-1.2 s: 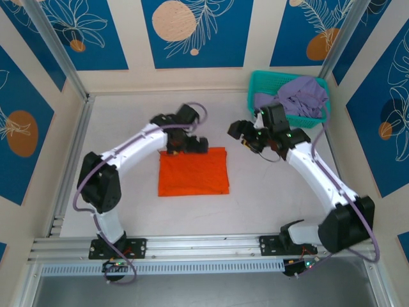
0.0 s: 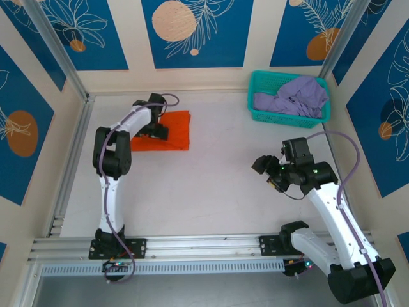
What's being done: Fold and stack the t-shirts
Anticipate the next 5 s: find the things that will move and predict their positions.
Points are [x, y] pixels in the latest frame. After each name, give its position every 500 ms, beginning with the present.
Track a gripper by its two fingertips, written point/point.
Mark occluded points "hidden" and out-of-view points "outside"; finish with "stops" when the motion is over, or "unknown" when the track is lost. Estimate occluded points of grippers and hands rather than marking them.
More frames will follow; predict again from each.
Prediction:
folded orange t-shirt: [159, 131] [144, 122] [132, 114] [132, 114] [132, 114] [134, 111] stops
robot's left gripper: [142, 137]/[161, 139] [118, 125]/[137, 127] [108, 123]/[127, 122] [113, 122]/[131, 115] [131, 145]/[144, 132] [144, 132]/[153, 117] [155, 126]/[166, 110] [107, 132]/[129, 119] [100, 166]/[124, 161] [115, 150]/[138, 148] [124, 148]/[145, 150]
robot's right gripper: [255, 168]/[268, 180] [257, 156]/[271, 168] [257, 152]/[270, 164] [252, 152]/[265, 164] [251, 158]/[263, 170] [252, 163]/[264, 174] [252, 157]/[266, 168] [269, 150]/[291, 158] [263, 170]/[286, 168] [262, 158]/[282, 157] [258, 152]/[279, 151]

